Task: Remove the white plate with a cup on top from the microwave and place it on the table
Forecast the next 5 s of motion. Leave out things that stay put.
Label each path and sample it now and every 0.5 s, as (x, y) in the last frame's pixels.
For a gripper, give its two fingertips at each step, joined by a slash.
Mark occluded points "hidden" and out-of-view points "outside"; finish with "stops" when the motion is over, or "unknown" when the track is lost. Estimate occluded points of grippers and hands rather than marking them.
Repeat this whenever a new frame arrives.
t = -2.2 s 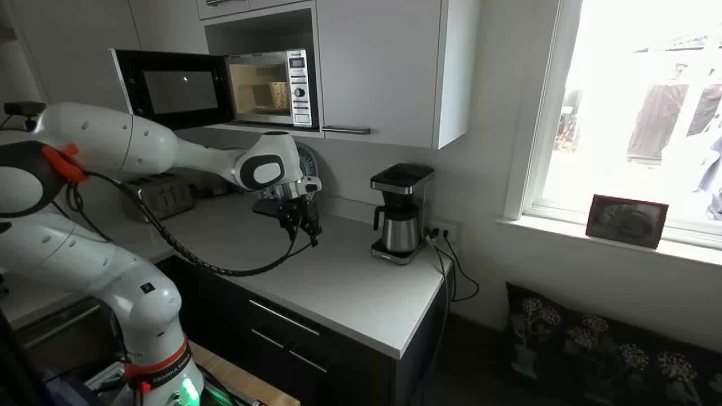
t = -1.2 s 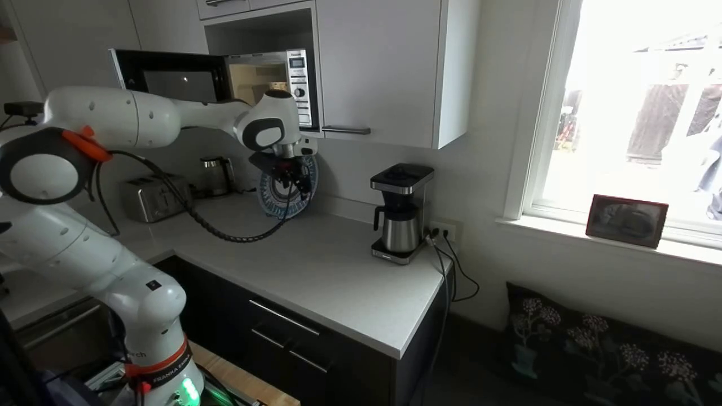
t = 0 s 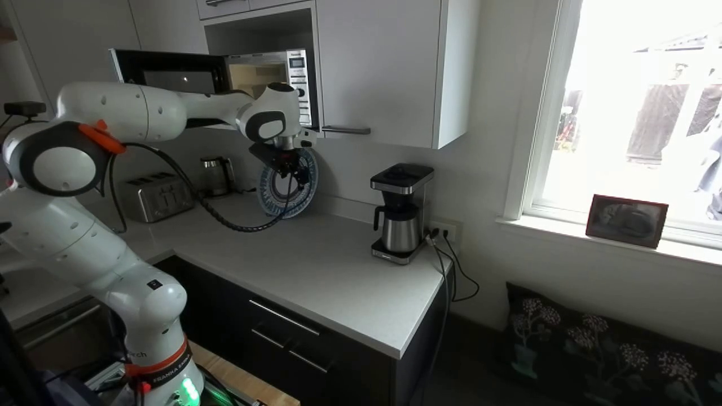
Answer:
gripper: (302, 190)/(286, 179) (275, 181)/(260, 166) (257, 165)/(245, 148) (256, 161)/(243, 143) (245, 141)/(233, 120) (244, 124)/(234, 102) (253, 115)/(243, 93) (259, 114)/(250, 92) (267, 112)/(261, 90) (273, 114)/(268, 93) (275, 108)/(273, 96)

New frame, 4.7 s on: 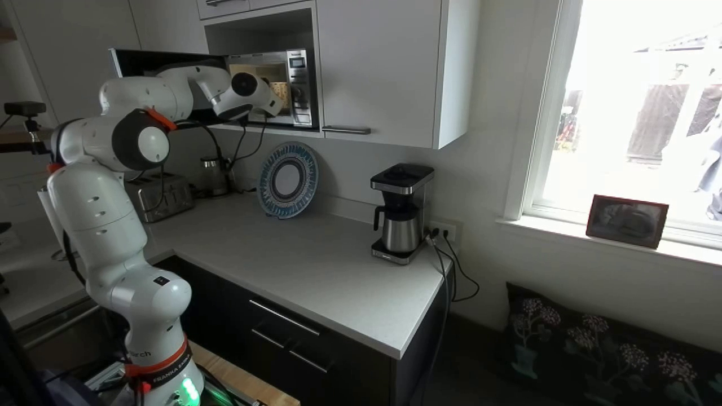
gripper: (274, 112)/(270, 93) (276, 108)/(274, 97) (277, 111)/(273, 90) (277, 112)/(274, 91) (278, 112)/(276, 94) (274, 109)/(274, 103) (273, 107)/(273, 106) (276, 107)/(275, 106) (272, 109)/(272, 109) (268, 112)/(268, 111) (267, 117)/(267, 104)

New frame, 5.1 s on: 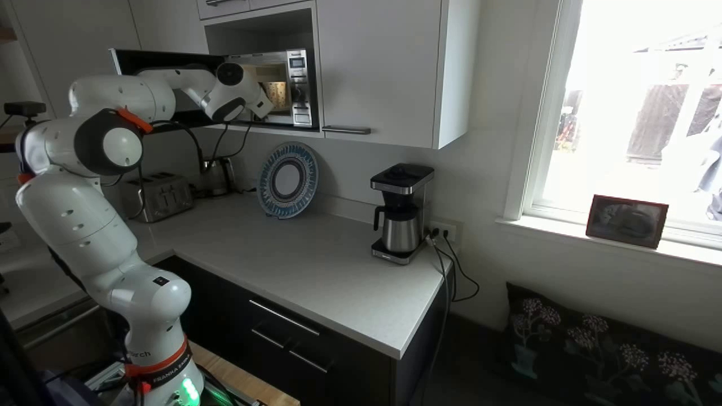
gripper: (266, 118)/(267, 103) (266, 121)/(266, 99) (268, 116)/(268, 105) (269, 111)/(269, 111) (269, 110)/(269, 110) (269, 106)/(269, 105) (267, 106)/(267, 106) (262, 107)/(262, 106) (256, 114)/(256, 114) (248, 120)/(248, 120) (248, 120)/(248, 120)

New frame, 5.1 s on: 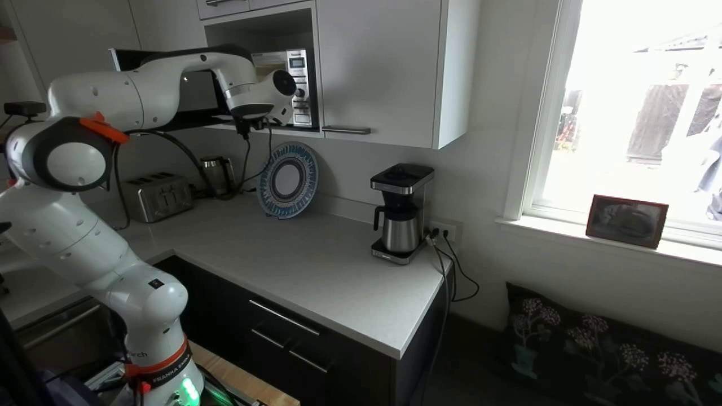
white plate: hidden (226, 122) (221, 133) (224, 144) (227, 155) (230, 167) (234, 180) (240, 194) (245, 201) (251, 211) (260, 220)
patterned paper cup: hidden (227, 107) (220, 117) (222, 129) (223, 140) (226, 153) (232, 168) (237, 182) (241, 189) (248, 198) (257, 207)
gripper: (248, 120)/(248, 120) (241, 125)/(241, 125) (236, 137)/(236, 137) (240, 158)/(240, 158) (245, 167)/(245, 167) (247, 169)/(247, 169) (255, 186)/(255, 186) (263, 199)/(263, 198) (268, 205)/(267, 205) (273, 216)/(273, 216) (282, 226)/(282, 226)

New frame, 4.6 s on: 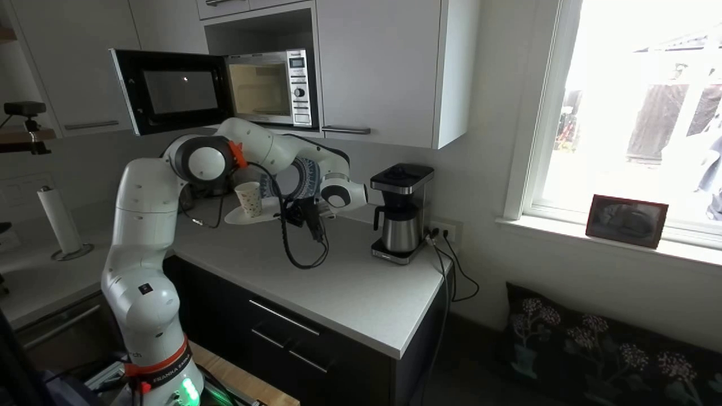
white plate: (253, 213) (262, 222) (266, 223) (269, 225) (274, 230) (278, 238) (283, 244) (286, 248) (289, 250) stops
patterned paper cup: (249, 200) (259, 209) (262, 211) (265, 212) (270, 218) (273, 225) (278, 232) (281, 237) (283, 239) stops
gripper: (275, 218)/(275, 218) (283, 228)/(283, 227) (286, 230)/(286, 230) (288, 231)/(288, 231) (293, 236)/(293, 235) (297, 241)/(297, 241) (301, 247)/(301, 247) (305, 250)/(305, 250) (306, 252)/(306, 252) stops

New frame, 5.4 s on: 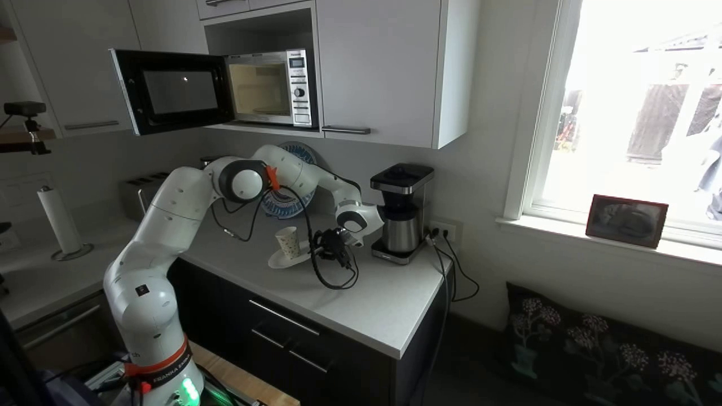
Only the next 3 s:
gripper: (311, 257)/(309, 255) (316, 261)/(308, 250) (326, 261)/(313, 244) (336, 259)/(322, 243) stops

